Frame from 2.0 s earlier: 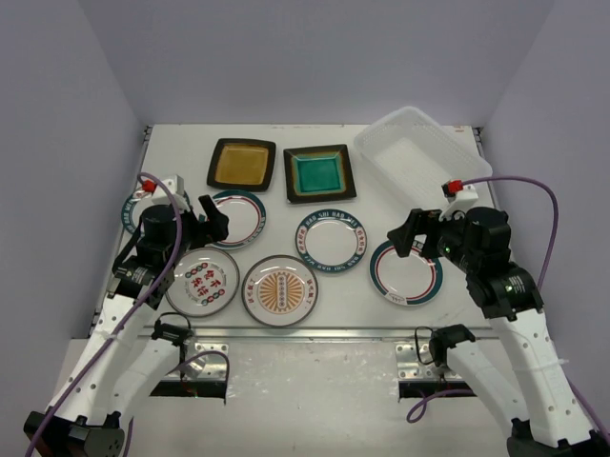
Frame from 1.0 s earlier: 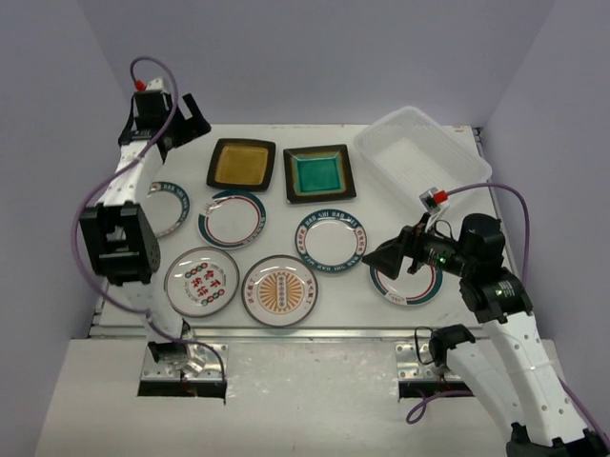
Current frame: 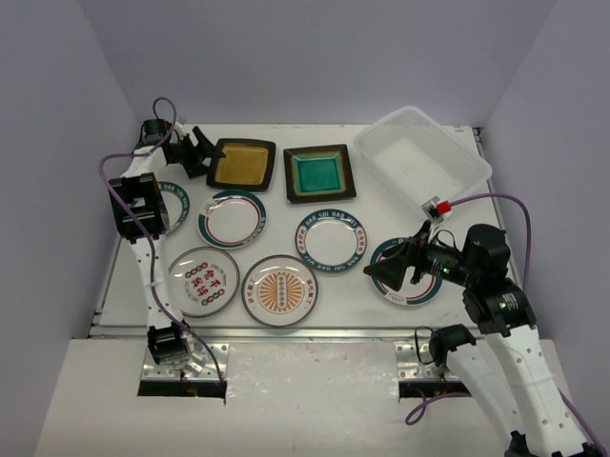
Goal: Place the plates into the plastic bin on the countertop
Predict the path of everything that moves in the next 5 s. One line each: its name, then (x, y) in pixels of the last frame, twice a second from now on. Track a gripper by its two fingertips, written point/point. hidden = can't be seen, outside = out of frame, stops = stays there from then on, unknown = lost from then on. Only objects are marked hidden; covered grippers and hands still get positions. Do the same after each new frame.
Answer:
yellow square plate: (241, 165) (241, 165) (244, 159) (240, 152) (253, 147) (299, 194) (298, 200) (312, 190) (375, 162) (410, 156) (428, 156)
robot's left gripper: (212, 168)/(224, 157) (218, 166)/(223, 161) (221, 162)/(222, 161) (211, 146)/(211, 145) (227, 153)/(227, 153) (265, 193)/(266, 193) (267, 200)/(267, 200) (259, 190)/(273, 180) (204, 173)/(234, 168) (222, 228)/(250, 230) (224, 224)/(251, 227)
robot's right gripper: (366, 267)/(381, 254) (362, 265)/(378, 254) (363, 263)/(380, 252) (359, 257)/(375, 253) (350, 204)/(366, 206) (333, 182)/(346, 192) (327, 201)/(328, 202) (329, 198)/(329, 198) (397, 174)/(397, 174) (434, 164)/(434, 164) (443, 164)/(443, 165)

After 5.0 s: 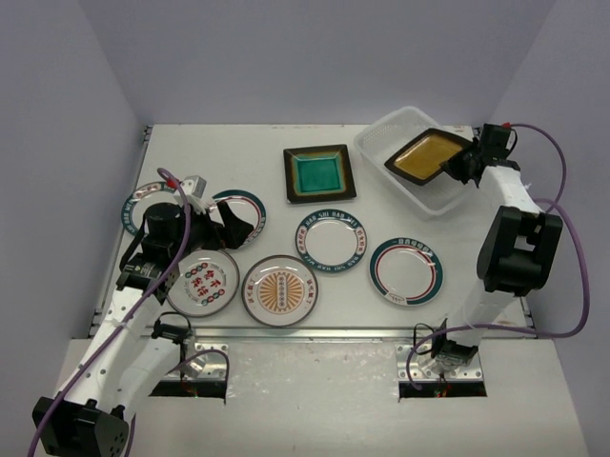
yellow square plate: (429, 156) (409, 161) (403, 167) stops
green square plate: (319, 173) (319, 173) (319, 173) (319, 173) (319, 173) (320, 173) (321, 174) (301, 183) (284, 169) (301, 189) (308, 202)
robot's left gripper: (224, 224)/(251, 227) (225, 224)/(252, 228) (228, 224)/(255, 230) (228, 228)/(256, 230) (253, 202)/(276, 195) (278, 188)/(298, 179) (294, 176)/(300, 172) (279, 181)/(279, 180) (254, 168)/(254, 167) (267, 188)/(267, 188) (273, 201)/(273, 201)
robot's right gripper: (442, 164)/(442, 165) (422, 172)/(422, 172) (413, 157)/(429, 180) (420, 152)/(435, 178) (387, 133)/(404, 153) (382, 216)/(391, 213) (379, 235)/(385, 235) (380, 227)/(384, 226) (366, 187)/(372, 199) (340, 197)/(351, 205) (336, 201)/(336, 202)

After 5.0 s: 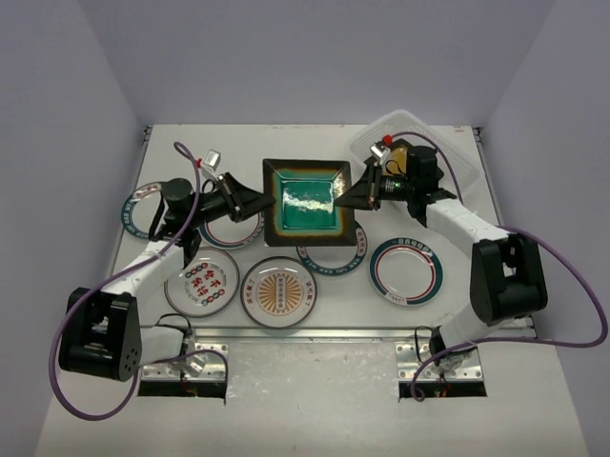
green square plate: (309, 203) (335, 192) (405, 166) (411, 164) (409, 168) stops
round plate with lettered teal rim: (331, 244) (331, 244) (331, 244) (331, 244) (331, 244) (331, 244) (331, 244) (331, 244) (332, 243) (336, 240) (332, 223)
robot's left gripper: (273, 200)/(273, 200) (225, 170)/(244, 158) (209, 218)/(237, 214) (216, 222)/(244, 223) (217, 223)/(245, 223) (218, 223)/(246, 224) (240, 232)/(266, 231) (282, 222)/(303, 218) (302, 228)/(314, 225) (308, 226)/(309, 226) (304, 212)/(304, 212)
robot's right gripper: (336, 202)/(336, 202) (362, 199)/(362, 199) (423, 180)/(423, 180) (427, 175)/(427, 175) (421, 162)/(428, 177) (414, 165)/(430, 189) (401, 149)/(423, 171) (369, 205)/(384, 213) (367, 242)/(379, 245) stops

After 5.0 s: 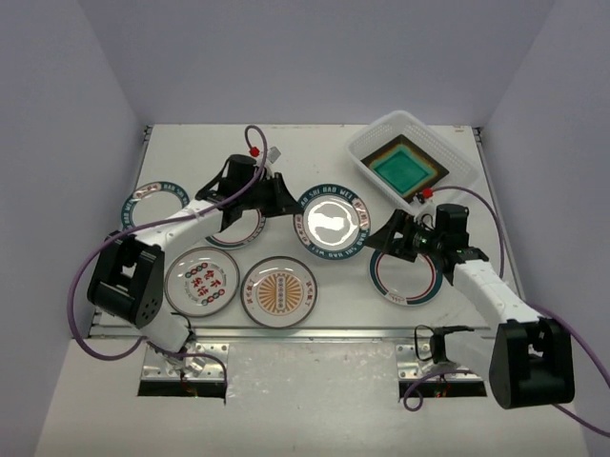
round plate with lettered teal rim: (332, 222) (339, 230) (386, 198) (424, 170) (412, 166) (405, 170) stops
round plate with teal and red rim: (406, 271) (406, 271) (406, 271) (406, 271) (406, 271) (406, 271) (406, 271) (406, 271) (402, 266) (354, 223) (348, 233)
robot's left gripper: (302, 210)/(302, 210) (305, 218)/(308, 218) (227, 190)/(258, 187) (217, 234)/(250, 234) (220, 232)/(252, 234) (223, 233)/(255, 235) (309, 243)/(332, 245) (370, 264)/(389, 262) (381, 263)/(381, 263) (316, 218)/(316, 218) (315, 230)/(315, 230)
robot's right gripper: (364, 242)/(380, 249) (362, 236)/(362, 236) (406, 217)/(406, 217) (431, 188)/(431, 188) (418, 164)/(422, 184) (406, 155)/(419, 183) (382, 197)/(404, 211) (393, 224)/(416, 233) (389, 234)/(411, 242) (385, 242)/(408, 249) (373, 245)/(376, 246)

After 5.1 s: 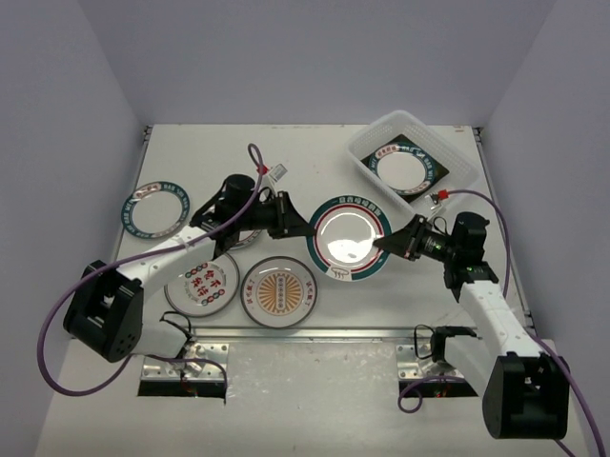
round plate with teal and red rim: (349, 238) (386, 192) (413, 165) (405, 167) stops
round plate with orange sunburst: (278, 292) (278, 292) (278, 292) (278, 292) (278, 292) (278, 292) (276, 293) (324, 227) (400, 167) (406, 168) (406, 170)
robot's left gripper: (315, 231)/(315, 231) (249, 205)/(279, 208) (230, 233)/(261, 243) (233, 231)/(264, 242) (196, 228)/(232, 227) stops
robot's right gripper: (374, 243)/(374, 243) (399, 214)/(399, 214) (424, 178)/(424, 179) (416, 145)/(429, 173) (331, 189)/(354, 193) (315, 281)/(331, 281) (304, 281)/(305, 281) (359, 221)/(359, 221) (416, 169)/(416, 169) (414, 154)/(422, 183) (378, 136)/(398, 159)

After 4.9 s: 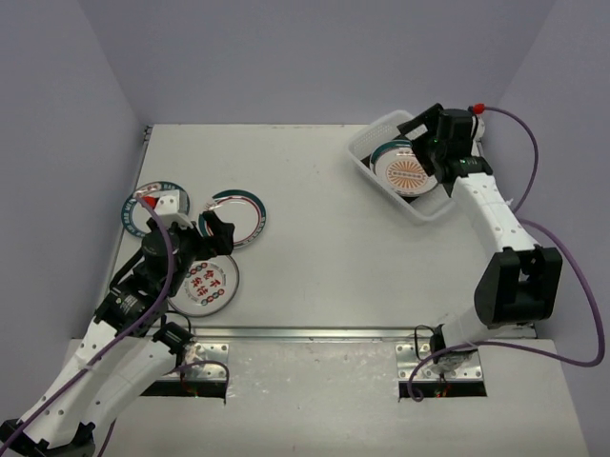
round plate with red characters: (201, 282) (201, 282) (201, 282) (233, 246) (269, 205) (364, 154) (416, 159) (406, 162) stops
robot's left gripper: (196, 226)/(232, 225) (179, 228)/(216, 222) (145, 235)/(178, 219) (146, 235)/(180, 220) (141, 237)/(174, 222) (143, 236)/(176, 222) (148, 233)/(182, 221) (150, 232)/(184, 220) (153, 231)/(187, 220) stops
robot's right gripper: (401, 128)/(417, 155) (301, 192)/(325, 197) (232, 286)/(252, 289) (231, 282)/(232, 283) (243, 290)/(243, 290) (385, 176)/(385, 176) (423, 171)/(425, 179) (413, 151)/(426, 178) (378, 137)/(397, 159) (303, 188)/(327, 194) (257, 213)/(275, 224)

